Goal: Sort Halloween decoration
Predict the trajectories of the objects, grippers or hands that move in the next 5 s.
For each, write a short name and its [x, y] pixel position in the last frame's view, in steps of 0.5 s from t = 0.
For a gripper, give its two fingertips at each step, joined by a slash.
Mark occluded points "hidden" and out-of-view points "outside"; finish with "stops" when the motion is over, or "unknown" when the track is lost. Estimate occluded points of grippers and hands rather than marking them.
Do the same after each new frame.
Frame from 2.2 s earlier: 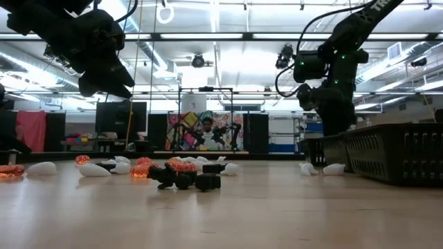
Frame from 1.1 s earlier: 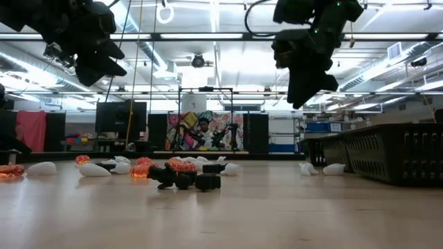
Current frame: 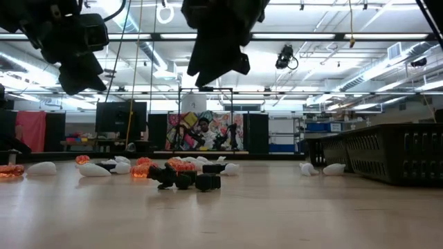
robot's left gripper: [104, 89]/[101, 74] [108, 71]/[101, 50] [120, 75]/[119, 57] [127, 76]/[129, 56] [125, 74]/[126, 53] [122, 72]/[122, 50] [122, 72]/[122, 50] [122, 71]/[122, 50] [123, 71]/[122, 49] [124, 69]/[123, 47] [144, 33]/[136, 11]
robot's right gripper: [190, 73]/[198, 85] [212, 62]/[222, 80] [231, 122]/[238, 127] [202, 134]/[210, 136] [206, 167]/[211, 167] [215, 170]/[217, 169] [216, 157]/[220, 157] [208, 148]/[214, 150] [203, 156]/[210, 157] [206, 167]/[211, 167] [209, 169]/[211, 168]

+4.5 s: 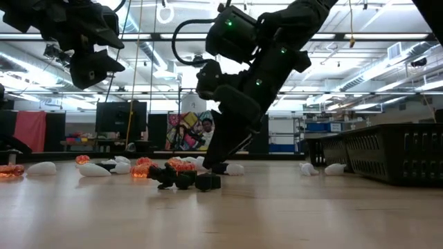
white ghost figure: [204, 165] [204, 165] [204, 165] [204, 165] [204, 165] [204, 165] [206, 166] [207, 165] [208, 160] [230, 139] [281, 117]
orange translucent pumpkin: [183, 168] [179, 169] [176, 169] stops
robot's left gripper: [124, 69]/[123, 47] [144, 33]/[136, 11] [136, 49]/[129, 27] [118, 48]/[108, 22] [107, 60]/[97, 35] stops
robot's right gripper: [206, 167]/[211, 167] [209, 169]/[211, 168] [209, 168]/[210, 168] [205, 165]/[205, 165] [192, 146]/[194, 148] [193, 152]/[197, 153] [197, 170]/[201, 170] [198, 170]/[199, 170] [196, 160]/[197, 160] [222, 146]/[222, 147] [280, 109]/[279, 110]

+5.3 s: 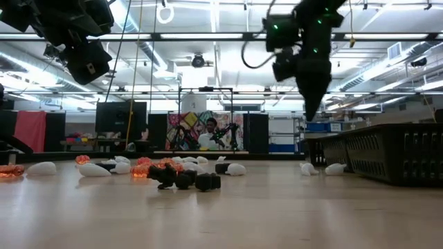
white ghost figure: [235, 169] [235, 169] [235, 169] [235, 169] [235, 169] [235, 169] [235, 169] [235, 169] hidden hidden [246, 167]
robot's right gripper: [310, 122]/[310, 122] [318, 145]/[321, 146] [289, 118]/[293, 122] [250, 93]/[253, 102] [276, 133]/[273, 136] [245, 141]/[239, 140] [238, 163]/[237, 161] [233, 171]/[233, 166] [236, 171]/[237, 168] [241, 174]/[243, 173] [238, 170]/[239, 171]

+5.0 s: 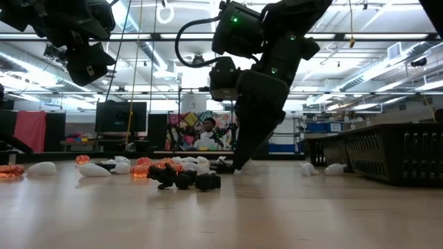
white ghost figure: [246, 167] [240, 166] [239, 167] [239, 167] [240, 167] [235, 165] [224, 163] [216, 159] [217, 164] [219, 167] [221, 167]
black plastic figure: [222, 167] [222, 167] [222, 167] [222, 167] [222, 167] [217, 167] [210, 165] [204, 165] [206, 167] [208, 168] [210, 168]
robot's left gripper: [114, 64]/[107, 40] [114, 64]/[107, 40] [114, 64]/[107, 40] [114, 64]/[107, 40] [114, 64]/[107, 40] [113, 64]/[107, 40] [113, 64]/[107, 40] [136, 99]/[127, 90] [175, 130]/[170, 128] [185, 157]/[180, 159] [186, 146]/[180, 144]
robot's right gripper: [238, 170]/[239, 171] [233, 146]/[234, 148] [242, 150]/[239, 152] [247, 165]/[243, 165] [249, 175]/[243, 173] [246, 176]/[244, 176] [238, 171]/[238, 171] [231, 168]/[230, 168] [229, 166]/[229, 166] [229, 165]/[229, 165] [218, 140]/[217, 142]

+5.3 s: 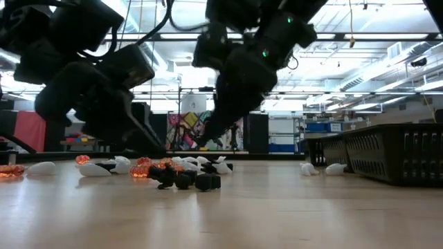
white ghost figure: [221, 167] [221, 167] [242, 167] stops
black plastic figure: [210, 167] [210, 167] [215, 168] [218, 145] [272, 100] [363, 94] hidden hidden hidden hidden hidden
robot's left gripper: [164, 155]/[155, 155] [150, 144]/[140, 143] [149, 143]/[140, 141] [150, 136]/[141, 132] [149, 99]/[140, 86] [148, 95]/[140, 78] [143, 93]/[134, 73] [139, 78]/[129, 54] [111, 81]/[97, 52] [79, 89]/[61, 62] [84, 90]/[68, 64]
robot's right gripper: [204, 142]/[204, 142] [205, 160]/[203, 158] [209, 173]/[207, 171] [208, 158]/[208, 157] [255, 93]/[254, 95] [386, 84]/[382, 87] [429, 103]/[415, 116] [268, 62]/[266, 77] [167, 109]/[175, 125] [169, 181]/[176, 179] [177, 172]/[177, 172]

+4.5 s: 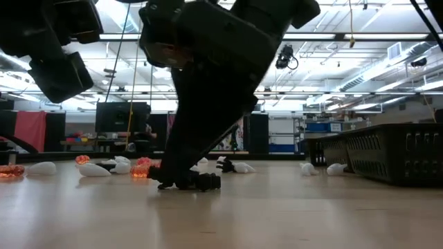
black cat figure: [167, 176] [174, 176] [288, 84] hidden hidden hidden hidden hidden hidden hidden hidden
chunky black figure: [208, 182] [208, 182] [210, 182] [210, 182] [210, 182] [210, 182] [209, 182] [203, 184] [235, 161] [303, 121] [386, 92]
robot's left gripper: [79, 89]/[61, 62] [84, 90]/[68, 64] [93, 90]/[79, 67] [97, 90]/[85, 67] stops
robot's right gripper: [169, 181]/[176, 179] [177, 172]/[177, 172] [298, 83]/[296, 84] [415, 131]/[408, 132] [395, 116]/[375, 124] [237, 144]/[233, 152] [213, 184]/[209, 177] [212, 197]/[210, 193] [219, 185]/[218, 184] [325, 115]/[322, 116] [431, 108]/[420, 111]

